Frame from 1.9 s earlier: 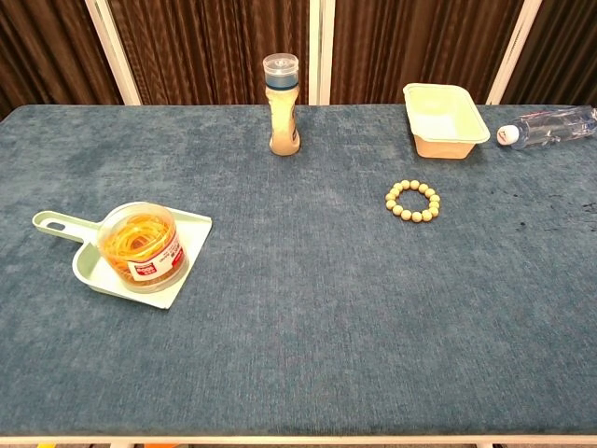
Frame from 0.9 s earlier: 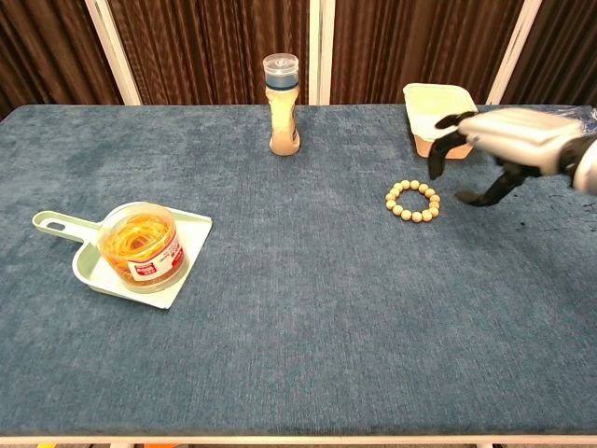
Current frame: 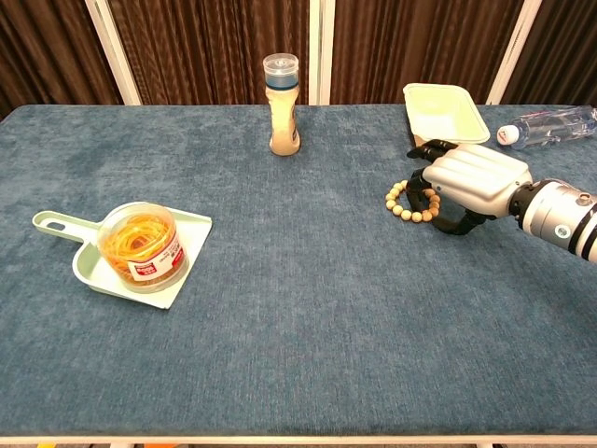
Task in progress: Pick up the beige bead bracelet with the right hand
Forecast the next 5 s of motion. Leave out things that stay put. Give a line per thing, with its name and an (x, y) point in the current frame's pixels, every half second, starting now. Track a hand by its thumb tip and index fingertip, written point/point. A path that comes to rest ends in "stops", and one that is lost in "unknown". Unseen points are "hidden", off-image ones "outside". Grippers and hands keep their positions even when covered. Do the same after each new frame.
beige bead bracelet: (412, 201) (426, 200) (439, 168) (467, 128) (474, 134) (459, 143) (457, 143) (455, 142) (450, 137) (444, 132) (442, 123)
right robot hand: (434, 220)/(417, 208) (437, 207)/(431, 195) (446, 152)/(447, 145) (491, 86)/(472, 97) (504, 70)/(467, 104) (484, 89)/(453, 119) (478, 108)/(452, 120) (476, 103)/(455, 119) (472, 100)/(449, 118) (467, 99)/(442, 116) (493, 115)/(435, 108)

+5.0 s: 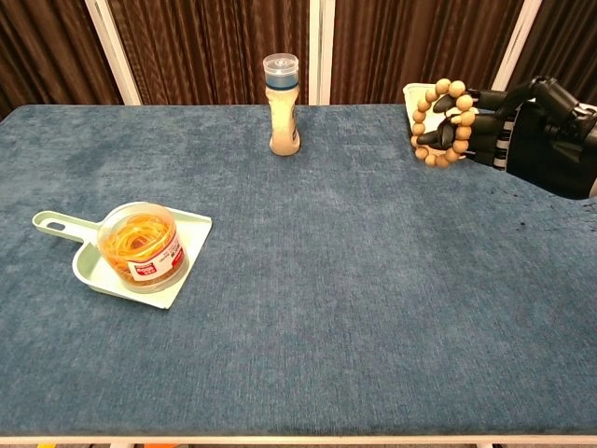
beige bead bracelet: (442, 123) (457, 121) (458, 122) (466, 102) (477, 101) (484, 101) (481, 105) (481, 107) (482, 110) (486, 108) (481, 105)
right robot hand: (493, 115)/(435, 108) (500, 117)/(459, 103) (507, 93)/(451, 101) (534, 32)/(456, 82) (534, 34)/(490, 88) (515, 57)/(507, 93) (515, 58)/(507, 100) (511, 75)/(506, 104) (509, 77)/(507, 107) (510, 74)/(510, 106) (513, 85)/(501, 96)

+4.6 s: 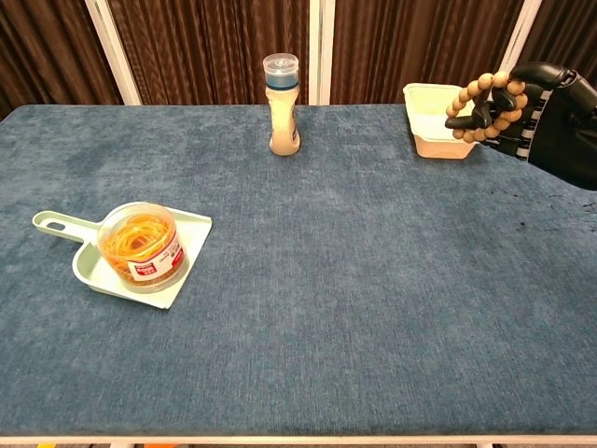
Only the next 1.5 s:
right robot hand: (510, 74)/(510, 105) (514, 88)/(498, 94) (519, 93)/(492, 85) (529, 79)/(487, 99)

